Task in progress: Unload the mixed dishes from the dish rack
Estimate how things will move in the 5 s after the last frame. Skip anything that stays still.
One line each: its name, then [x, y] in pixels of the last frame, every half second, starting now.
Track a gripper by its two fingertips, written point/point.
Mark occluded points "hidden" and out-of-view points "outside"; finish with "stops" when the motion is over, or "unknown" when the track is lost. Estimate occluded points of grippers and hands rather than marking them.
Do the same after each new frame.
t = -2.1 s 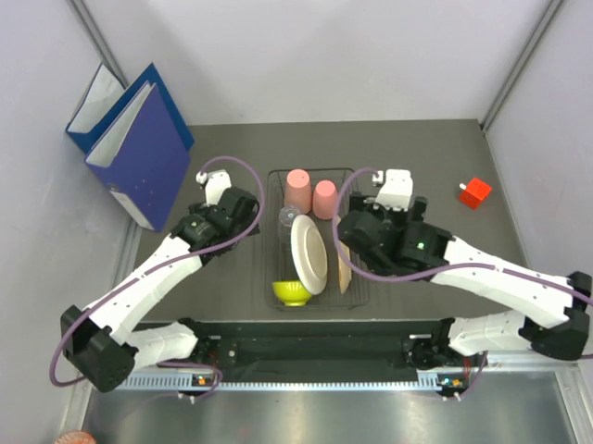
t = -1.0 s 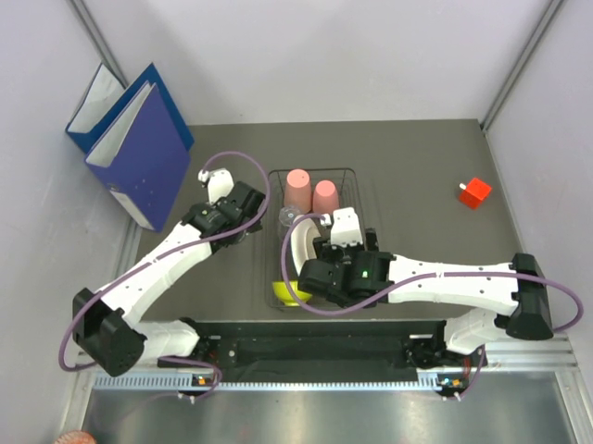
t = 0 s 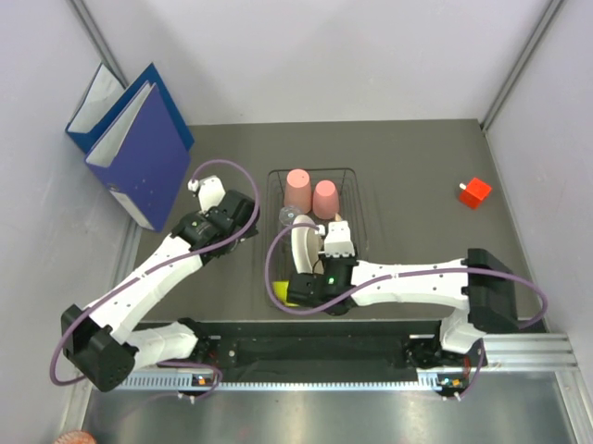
cream plate with bird pattern: [341, 253] [339, 253] [335, 254] [332, 249] [334, 235] [357, 194] [368, 161] [338, 164] [329, 161] [323, 166] [324, 164]
white plate with watermelon pattern: [307, 254] [307, 258] [303, 260] stops
black wire dish rack: [317, 238] [314, 240] [311, 241] [306, 243] stops
tall pink cup: [297, 191] [284, 198] [280, 200] [268, 207] stops
short pink cup: [325, 200] [316, 201] [312, 202] [297, 210] stops
clear drinking glass: [290, 225] [287, 230] [285, 233] [273, 239] stops
lime green bowl: [293, 292] [296, 299] [295, 301] [291, 304] stops
robot's left gripper: [211, 239]/[243, 226] [210, 241]/[242, 227] [210, 242]/[241, 228] [211, 243]/[243, 230] [212, 242]/[244, 229] [212, 227]/[244, 214] [243, 168]/[276, 160] [259, 165]/[291, 164] [280, 162]/[297, 164] [290, 166]/[302, 168] [297, 161]/[298, 161]
robot's right gripper: [346, 258]/[354, 258] [352, 257]/[355, 257] [348, 257]/[351, 257] [347, 254]/[350, 253] [349, 247]/[352, 246] [367, 218]/[371, 218] [369, 163]/[372, 164] [354, 165]/[355, 166] [347, 166]/[348, 166] [340, 171]/[340, 172] [340, 169]/[340, 170]

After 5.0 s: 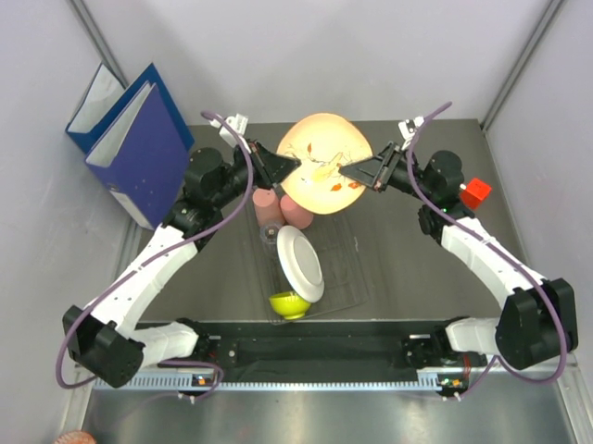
cream plate with bird pattern: [324, 164] [323, 172] [293, 146] [253, 131] [252, 136] [249, 139] [246, 143] stops
robot's left gripper: [297, 161]/[298, 161] [296, 167]/[298, 167] [246, 114]/[247, 113] [234, 134]/[235, 133] [235, 139]/[237, 137] [234, 145]/[236, 141] [222, 159]/[231, 146] [215, 173]/[230, 152] [230, 135]/[251, 112] [219, 205]/[245, 187] [222, 236]/[242, 222]
robot's right gripper: [340, 169]/[340, 170] [335, 167]/[342, 174] [374, 150]/[392, 155] [372, 181]/[392, 187] [364, 183]/[385, 190] [363, 186]/[384, 193] [362, 192]/[383, 199] [361, 194]/[381, 201] [353, 200]/[381, 201] [347, 215]/[379, 209] [343, 216]/[370, 211]

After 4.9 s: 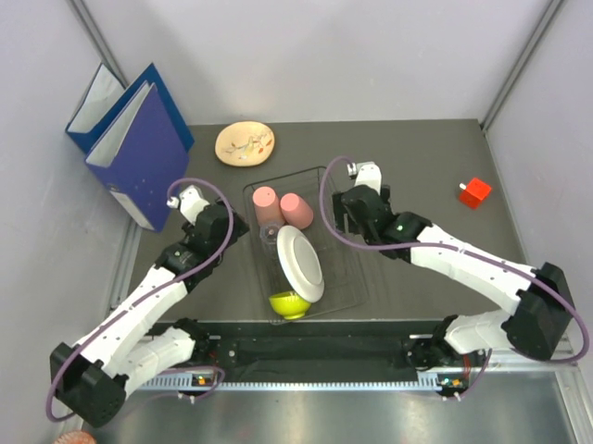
white plate with watermelon pattern: [300, 264] [300, 264] [300, 264] [300, 264] [305, 261] [308, 256] stops
black wire dish rack: [306, 243] [306, 243] [306, 243] [306, 243] [313, 243] [317, 240] stops
tall pink cup: [268, 207] [268, 207] [268, 207] [268, 207] [282, 202] [291, 196] stops
short pink cup: [296, 210] [296, 210] [296, 210] [296, 210] [310, 211] [319, 207] [321, 206] [321, 206] hidden [321, 206] [321, 206]
clear drinking glass: [272, 240] [272, 240] [272, 240] [272, 240] [281, 236] [289, 230] [292, 228] [296, 226] [296, 226] hidden [294, 226]
lime green bowl: [290, 304] [290, 304] [290, 304] [290, 304] [289, 301] [291, 294] [291, 292] [291, 292] [291, 292] [291, 292] hidden
robot's left gripper: [221, 233]/[241, 218] [235, 250]/[252, 238] [250, 245]/[254, 242] [255, 243]/[255, 243] [263, 235]/[263, 235] [271, 227]/[271, 227] [270, 225]/[277, 224] [263, 216]/[287, 211] [238, 210]/[268, 202] [214, 229]/[242, 211] [214, 238]/[240, 218]
robot's right gripper: [342, 215]/[370, 211] [347, 217]/[359, 215] [347, 218]/[347, 218] [347, 218]/[347, 218] [355, 226]/[355, 226] [363, 226]/[363, 226] [363, 225]/[365, 225] [347, 221]/[370, 221] [330, 203]/[356, 198] [300, 245]/[323, 235] [294, 251]/[318, 243]

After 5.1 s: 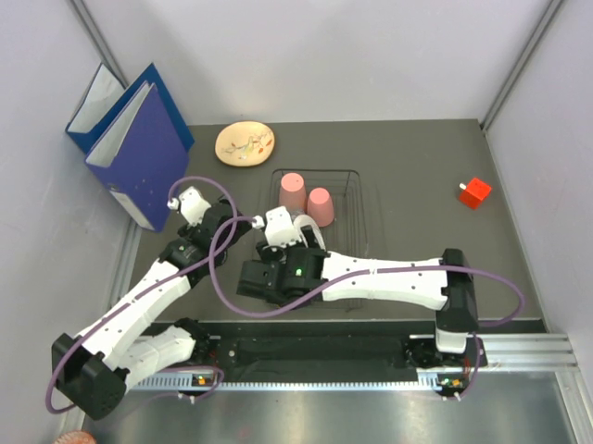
tall pink cup: [292, 194] [292, 194] [292, 194] [289, 195] [286, 197] [279, 201] stops
short pink cup: [321, 206] [321, 206] [321, 206] [318, 207] [315, 208] [309, 210] stops
robot's left gripper: [214, 238]/[240, 219] [214, 240]/[239, 220] [215, 242]/[240, 222] [216, 243]/[241, 223] [217, 243]/[242, 223] [219, 243]/[244, 223] [243, 237]/[246, 235] [241, 238]/[254, 230] [242, 235]/[254, 227] [258, 233]/[260, 232] [264, 227]/[264, 227]
robot's right gripper: [289, 254]/[313, 245] [293, 260]/[310, 254] [309, 262]/[320, 258] [317, 258]/[322, 257] [316, 254]/[320, 253] [316, 250]/[319, 250] [317, 249]/[319, 248] [317, 249]/[319, 248] [317, 249]/[319, 248] [316, 248]/[319, 247] [317, 242]/[319, 241]

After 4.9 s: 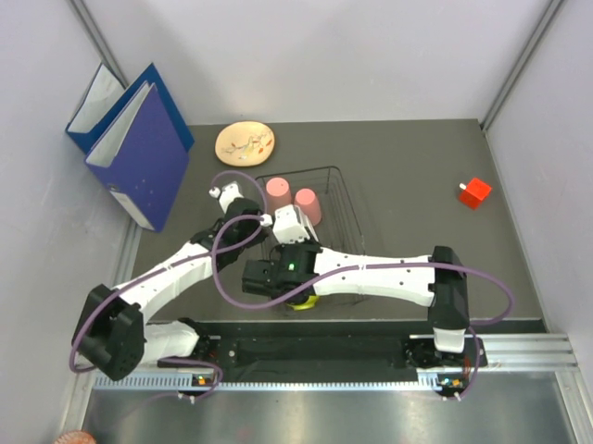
white plate with watermelon pattern: [307, 245] [310, 236] [331, 213] [343, 198] [354, 184] [333, 177] [315, 177] [313, 174] [307, 181] [240, 164] [225, 179]
robot's left gripper: [262, 230]/[262, 230] [267, 223]/[267, 223] [268, 222]/[268, 222] [247, 222]/[276, 210] [238, 185]/[268, 173] [268, 169]/[292, 162] [286, 173]/[301, 171] [292, 170]/[293, 169] [286, 176]/[288, 176] [216, 166]/[218, 163] [207, 185]/[208, 182]
robot's right gripper: [316, 244]/[319, 244] [320, 235]/[322, 234] [334, 219]/[337, 218] [382, 184]/[385, 184] [380, 186]/[382, 187] [353, 182]/[354, 183] [337, 178]/[338, 179] [336, 177]/[336, 177] [333, 173]/[347, 178] [355, 164]/[374, 168] [354, 181]/[374, 184]

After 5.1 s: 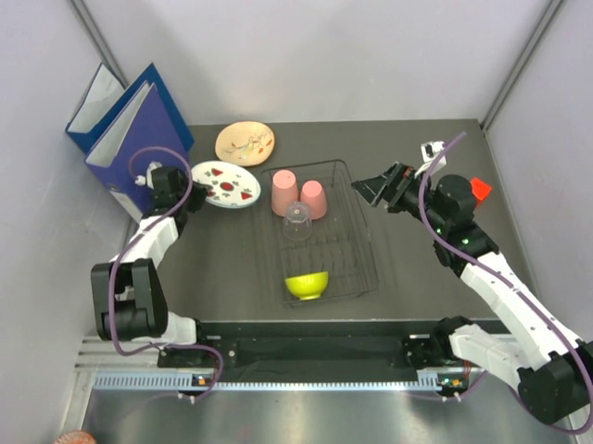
white plate with watermelon pattern: [225, 184] [227, 185] [229, 187] [230, 190] [231, 196] [233, 201] [233, 203] stops
robot's left gripper: [208, 190]/[209, 187] [212, 198]/[214, 195] [213, 193]/[214, 190] [214, 206]/[219, 198] [217, 216]/[223, 203] [216, 228]/[225, 213] [215, 236]/[225, 221] [206, 243]/[218, 229] [240, 204]/[257, 195] [263, 184]/[290, 179] [264, 180]/[294, 176]
robot's right gripper: [353, 183]/[373, 186] [351, 184]/[370, 187] [350, 185]/[369, 188] [349, 193]/[369, 196] [349, 199]/[367, 202] [347, 203]/[365, 205] [348, 203]/[365, 205] [347, 204]/[364, 207] [347, 192]/[369, 194] [349, 197]/[373, 199] [347, 202]/[371, 204]

